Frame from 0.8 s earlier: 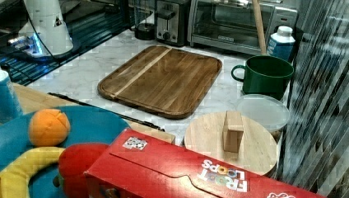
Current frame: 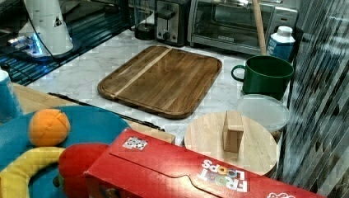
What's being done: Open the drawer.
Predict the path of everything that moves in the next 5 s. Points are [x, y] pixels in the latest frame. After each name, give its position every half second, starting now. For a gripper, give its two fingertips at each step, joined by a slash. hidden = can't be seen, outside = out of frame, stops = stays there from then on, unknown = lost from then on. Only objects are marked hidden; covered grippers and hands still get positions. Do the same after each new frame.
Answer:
robot gripper: outside outside [125, 54]/[150, 43] [120, 63]/[144, 51] [114, 79]/[137, 65] [112, 95]/[133, 79] [108, 108]/[129, 92] [103, 117]/[125, 101] [97, 121]/[121, 106] [102, 121]/[126, 107] [114, 118]/[138, 104]

